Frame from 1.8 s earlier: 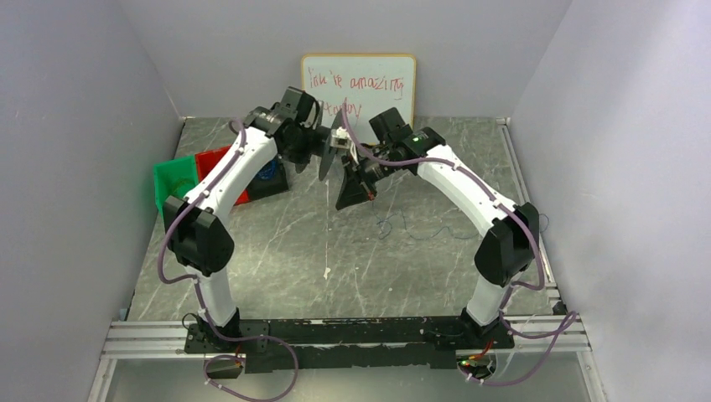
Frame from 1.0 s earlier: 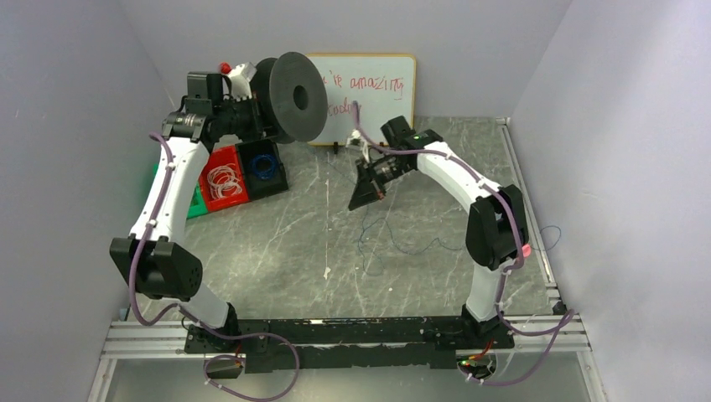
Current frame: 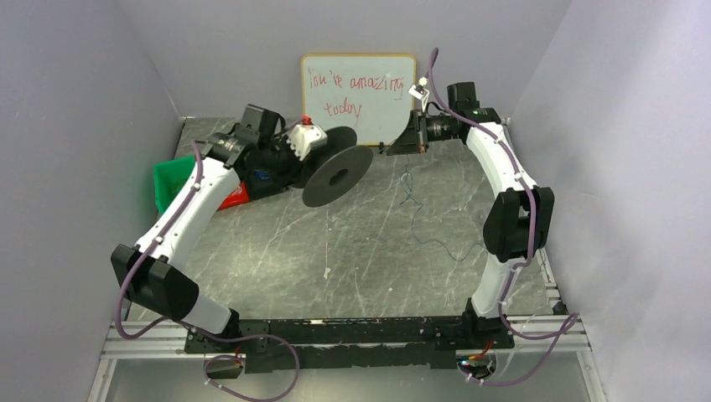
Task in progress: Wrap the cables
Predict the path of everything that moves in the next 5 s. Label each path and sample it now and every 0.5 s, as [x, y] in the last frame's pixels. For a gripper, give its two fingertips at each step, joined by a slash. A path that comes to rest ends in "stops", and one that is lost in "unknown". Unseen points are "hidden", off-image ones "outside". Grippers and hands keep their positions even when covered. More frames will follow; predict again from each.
dark grey spool: [331, 164] [342, 151] [336, 155] [326, 154] [313, 133] [295, 115] [284, 113] [278, 112] [275, 111] [274, 110] [265, 105]
thin blue cable: [418, 211] [425, 198] [413, 203] [402, 209] [401, 210] [392, 212] [391, 210] [400, 207] [395, 208] [389, 228] [395, 231]
robot's left gripper: [299, 180]/[299, 181] [307, 164]/[307, 164] [305, 169]/[305, 169] [305, 175]/[305, 175] [297, 164]/[298, 164] [275, 143]/[276, 143] [271, 139]/[271, 139] [261, 132]/[261, 132] [258, 131]/[258, 131] [256, 131]/[257, 131] [247, 126]/[247, 126]
robot's right gripper: [388, 152]/[388, 152] [384, 146]/[384, 146] [352, 165]/[352, 165] [330, 184]/[330, 184] [325, 193]/[325, 193] [332, 195]/[332, 195] [355, 190]/[355, 190] [373, 185]/[373, 185] [378, 188]/[378, 188] [386, 185]/[386, 185] [403, 183]/[403, 183]

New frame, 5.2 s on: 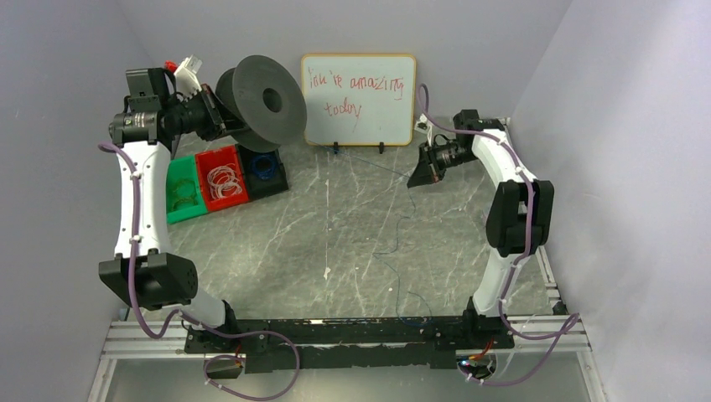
dark grey spool: [262, 103] [259, 101] [294, 141] [313, 164] [313, 160] [310, 142] [310, 126] [307, 120] [315, 132] [328, 152] [338, 161]
thin blue cable: [397, 231] [398, 231] [398, 218] [400, 207] [397, 208] [386, 222] [378, 229] [377, 231] [381, 231] [385, 231] [387, 232]
robot's left gripper: [244, 126]/[244, 125] [243, 122]/[243, 122] [276, 150]/[276, 150] [284, 170]/[284, 170] [288, 161]/[289, 161] [288, 151]/[288, 151] [291, 141]/[291, 141] [288, 136]/[288, 136] [292, 147]/[293, 147] [302, 169]/[302, 169] [308, 171]/[308, 171]
robot's right gripper: [410, 186]/[410, 186] [412, 188]/[412, 188] [423, 149]/[423, 149] [421, 130]/[421, 130] [403, 131]/[403, 131] [352, 171]/[352, 171] [331, 201]/[331, 201] [332, 202]/[332, 202] [353, 186]/[353, 186] [365, 183]/[365, 183] [378, 176]/[378, 176]

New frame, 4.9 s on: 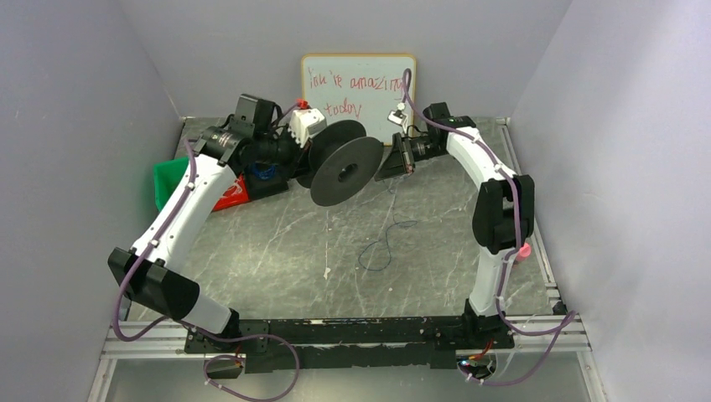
dark grey spool: [339, 162] [328, 157] [336, 165] [343, 169] [342, 164] [336, 158] [331, 145] [317, 128] [316, 124] [313, 122] [312, 119]
thin blue cable: [387, 232] [389, 228] [391, 226] [392, 225] [390, 225] [386, 225] [373, 227] [340, 223] [353, 198] [381, 183] [402, 179]
robot's left gripper: [310, 171]/[310, 171] [295, 164]/[296, 164] [303, 176]/[303, 176] [305, 174]/[305, 174] [306, 170]/[306, 171] [303, 167]/[303, 167] [302, 163]/[303, 163] [297, 155]/[297, 155] [297, 149]/[298, 149] [292, 146]/[293, 146] [287, 141]/[287, 141]
robot's right gripper: [376, 177]/[376, 177] [389, 175]/[389, 175] [398, 170]/[398, 170] [394, 160]/[394, 160] [383, 162]/[383, 162] [373, 167]/[373, 167] [344, 191]/[344, 191] [336, 194]/[336, 194] [349, 184]/[349, 184] [359, 180]/[359, 180] [378, 170]/[378, 170]

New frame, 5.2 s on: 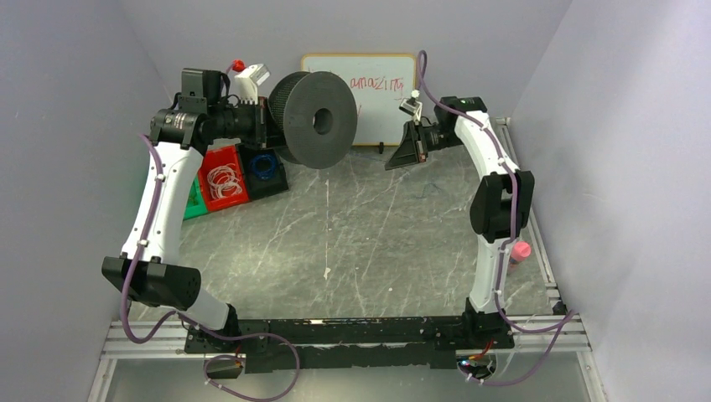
dark grey spool: [312, 120] [314, 122] [337, 158] [349, 171] [349, 170] [344, 172] [338, 177] [327, 162] [313, 137] [305, 124] [309, 126]
thin blue cable: [413, 181] [430, 192] [434, 193] [429, 194] [417, 199] [411, 200] [407, 200] [380, 209] [349, 215] [341, 212] [347, 203]
robot's left gripper: [288, 141]/[288, 141] [287, 144]/[287, 144] [306, 176]/[306, 176] [315, 179]/[315, 179] [315, 174]/[316, 174] [310, 181]/[310, 182] [309, 182]/[309, 182] [303, 176]/[303, 176] [294, 166]/[294, 166] [287, 150]/[288, 150] [289, 148]/[290, 148]
robot's right gripper: [387, 167]/[387, 167] [398, 162]/[398, 162] [411, 159]/[411, 159] [404, 161]/[404, 161] [376, 175]/[376, 175] [368, 176]/[368, 176] [363, 175]/[363, 175] [348, 187]/[348, 187] [341, 192]/[341, 192] [339, 194]/[339, 194] [355, 184]/[355, 184]

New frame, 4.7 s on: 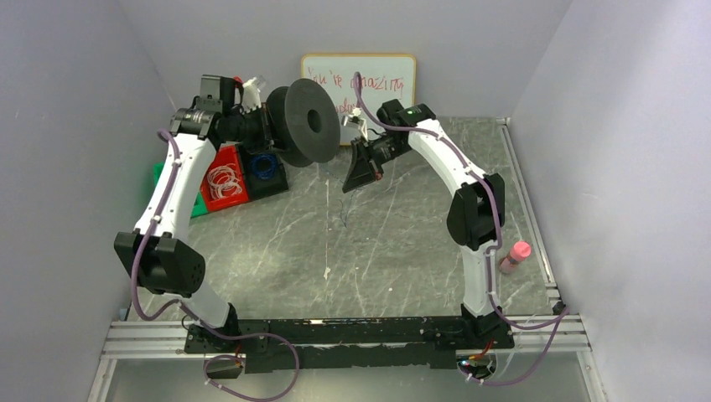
dark grey spool: [303, 122] [307, 125] [296, 118] [286, 114] [302, 133] [318, 151] [330, 163] [338, 167] [344, 170] [338, 172] [331, 169]
thin blue cable: [342, 210] [351, 198] [367, 187] [385, 188] [401, 189] [417, 191] [416, 189] [407, 187] [397, 186] [387, 186] [377, 185]
robot's left gripper: [287, 148]/[287, 148] [288, 149]/[289, 149] [277, 142]/[277, 142] [258, 130]/[259, 130] [257, 134]/[257, 134] [289, 164]/[290, 164] [309, 182]/[309, 183] [314, 180]/[314, 180] [315, 183]/[315, 184] [314, 188]/[314, 189] [306, 186]/[307, 186]
robot's right gripper: [344, 190]/[344, 190] [357, 184]/[357, 184] [359, 183]/[359, 183] [362, 182]/[362, 182] [372, 175]/[372, 175] [396, 171]/[396, 171] [411, 157]/[411, 157] [385, 167]/[385, 167] [363, 179]/[363, 179] [351, 180]/[351, 180] [341, 180]/[341, 180]

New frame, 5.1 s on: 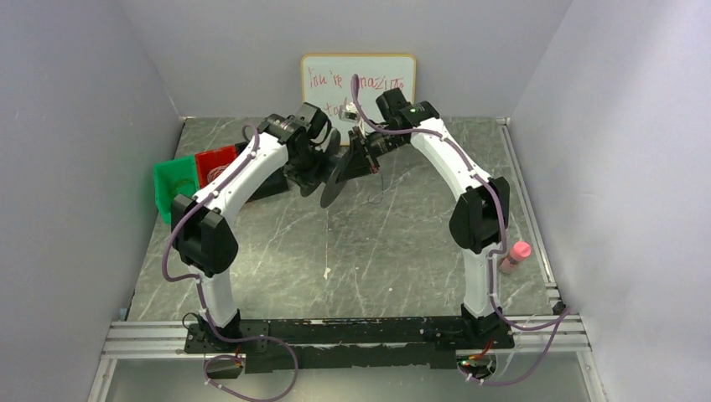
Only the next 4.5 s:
dark grey spool: [328, 169] [318, 166] [308, 160] [299, 153] [297, 139] [298, 134] [313, 146] [326, 158] [332, 163] [334, 167]
thin blue cable: [374, 184] [353, 190] [342, 189] [334, 187] [346, 178] [356, 174] [374, 175] [387, 175] stops
robot's left gripper: [303, 186]/[304, 186] [294, 181]/[294, 181] [289, 172]/[290, 172] [280, 155]/[280, 155] [274, 140]/[274, 140] [276, 137]/[276, 137] [287, 158]/[287, 158] [298, 171]/[298, 171] [300, 178]/[300, 178] [306, 185]/[306, 185]
robot's right gripper: [340, 182]/[340, 182] [330, 191]/[330, 191] [325, 194]/[325, 194] [324, 201]/[324, 201] [339, 187]/[339, 187] [352, 184]/[352, 184] [367, 182]/[367, 182] [379, 180]/[379, 180] [384, 173]/[384, 173] [382, 169]/[382, 169]

